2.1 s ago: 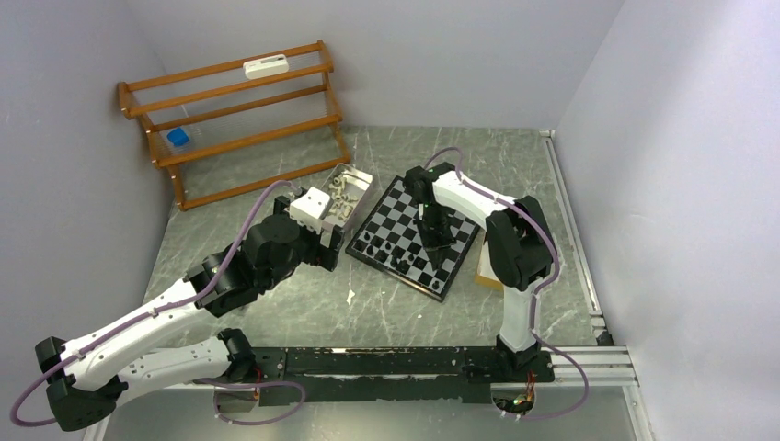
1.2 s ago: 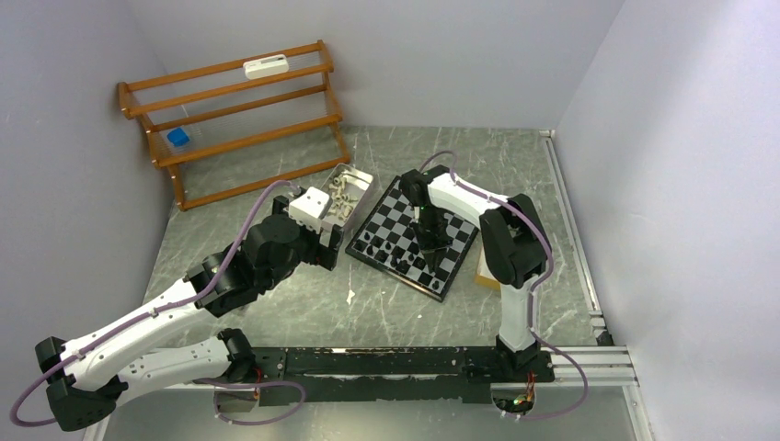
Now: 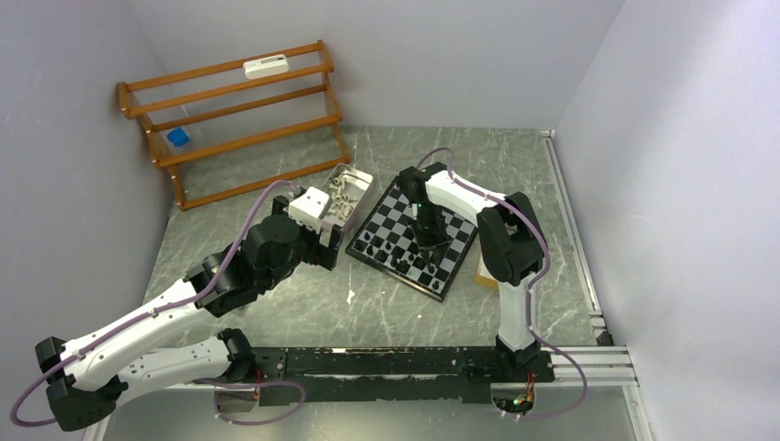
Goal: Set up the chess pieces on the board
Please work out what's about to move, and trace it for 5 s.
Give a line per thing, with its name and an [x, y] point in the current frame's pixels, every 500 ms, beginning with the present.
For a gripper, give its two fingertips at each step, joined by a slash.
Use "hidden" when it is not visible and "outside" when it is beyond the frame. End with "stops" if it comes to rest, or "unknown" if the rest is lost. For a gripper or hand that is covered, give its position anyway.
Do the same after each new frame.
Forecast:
robot's right gripper: [429, 268]/[436, 266] [451, 220]/[457, 220] [509, 214]/[514, 217] [494, 241]/[499, 246] [487, 234]/[493, 239] [488, 238]/[492, 243] [494, 237]/[499, 241] [493, 237]/[499, 240] [492, 239]/[498, 243] [493, 240]/[495, 241] [498, 242]/[499, 243]

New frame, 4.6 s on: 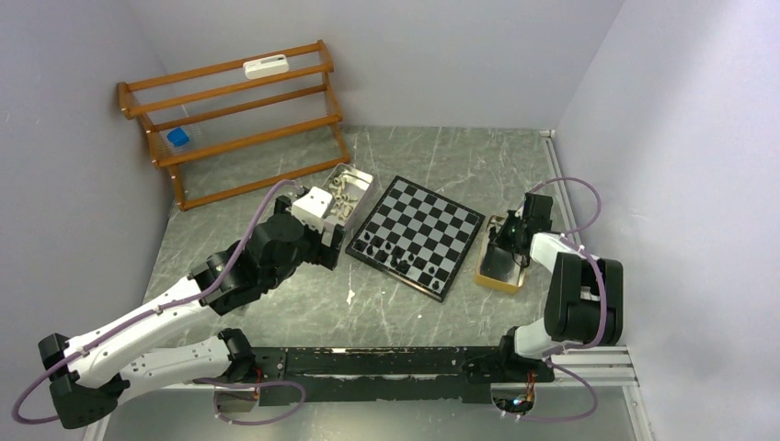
black chess piece: [492, 234] [495, 216] [474, 216] [436, 228] [415, 234] [413, 234] [412, 234] hidden hidden hidden hidden
robot's left gripper: [307, 218]/[343, 238] [317, 225]/[352, 244] [363, 219]/[390, 229] [393, 209]/[408, 211] [405, 225]/[415, 224] [411, 229]/[413, 229] [411, 222]/[411, 222] [431, 246]/[431, 247] [426, 266]/[427, 267] [430, 275]/[431, 276] [430, 275]/[431, 276]
robot's right gripper: [494, 241]/[494, 241] [502, 235]/[502, 235] [459, 225]/[459, 225] [427, 242]/[427, 241] [420, 246]/[421, 246] [418, 247]/[418, 247] [431, 250]/[431, 250] [470, 224]/[471, 224] [482, 225]/[482, 226] stops

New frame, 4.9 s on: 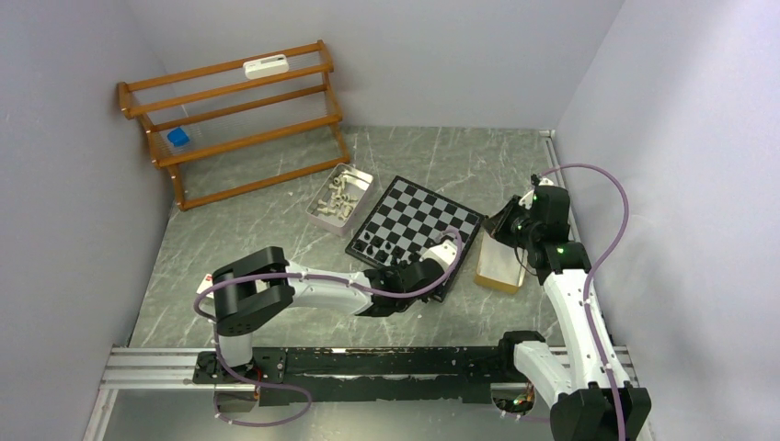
robot's left gripper: [430, 275]/[431, 276] [430, 274]/[431, 275] [424, 272]/[431, 278] [423, 253]/[437, 262] [360, 206]/[392, 216] [297, 201]/[335, 213] [279, 203]/[318, 215] stops
robot's right gripper: [486, 224]/[486, 224] [486, 225]/[486, 225] [484, 226]/[485, 226] [473, 239]/[473, 239] [457, 257]/[457, 257] [456, 261]/[457, 261] [447, 278]/[447, 278] stops

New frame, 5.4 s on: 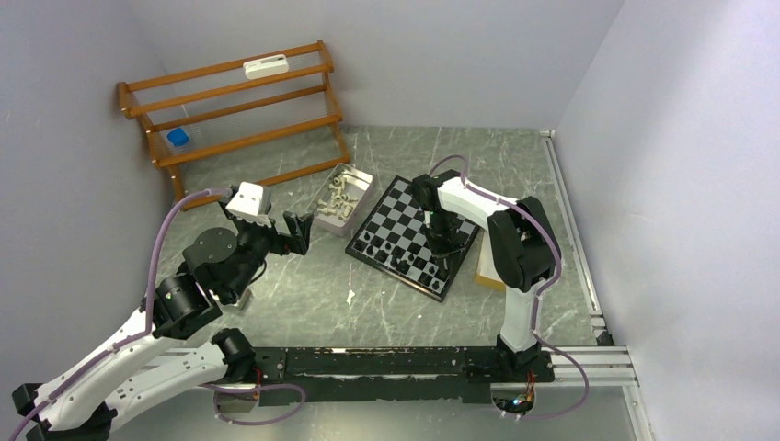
robot's left gripper: [272, 202]/[312, 213] [272, 202]/[312, 213] [272, 202]/[312, 213] [271, 202]/[311, 213] [275, 203]/[315, 214] [317, 222]/[350, 241] [312, 222]/[345, 243] [309, 221]/[342, 242] stops
robot's right gripper: [445, 275]/[449, 274] [445, 275]/[450, 274] [444, 276]/[449, 274] [444, 276]/[451, 274] [449, 230]/[457, 230] [513, 212]/[515, 213] [521, 230]/[525, 232] [516, 233]/[522, 235] [517, 236]/[522, 238] [521, 235]/[522, 235] [491, 211]/[492, 211]

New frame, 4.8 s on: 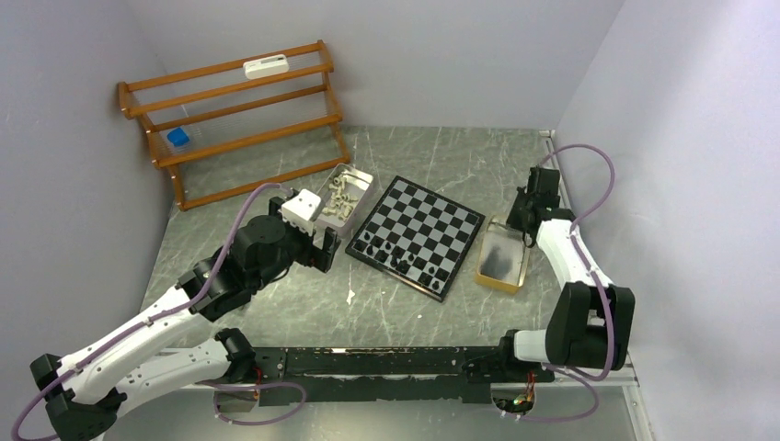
robot's left gripper: [305, 219]/[339, 239] [319, 226]/[354, 240] [361, 220]/[390, 228] [368, 233]/[393, 240] [365, 229]/[391, 236] [367, 230]/[392, 236] [360, 238]/[387, 245] [313, 211]/[346, 222] [287, 210]/[324, 220] [276, 208]/[313, 216] [274, 207]/[312, 215]
robot's right gripper: [512, 221]/[513, 221] [433, 224]/[434, 224] [396, 250]/[397, 250] [395, 242]/[395, 241] [394, 244]/[395, 244] [395, 243]/[395, 242] [397, 244]/[398, 244] [422, 263]/[423, 262] [416, 276]/[417, 276] stops

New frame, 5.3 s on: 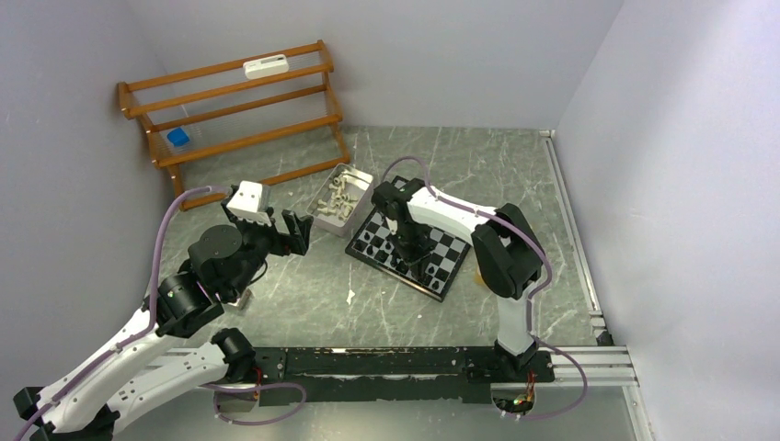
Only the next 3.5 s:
robot's left gripper: [274, 207]/[312, 215] [274, 207]/[311, 215] [276, 207]/[314, 216] [278, 208]/[315, 216] [278, 208]/[316, 216] [278, 208]/[316, 216] [292, 214]/[329, 224] [301, 220]/[331, 239]
robot's right gripper: [417, 277]/[420, 275] [413, 275]/[419, 271] [414, 263]/[421, 260] [410, 253]/[410, 252] [412, 259]/[412, 259] [414, 266]/[414, 266] [400, 234]/[416, 229] [420, 222]/[455, 220]

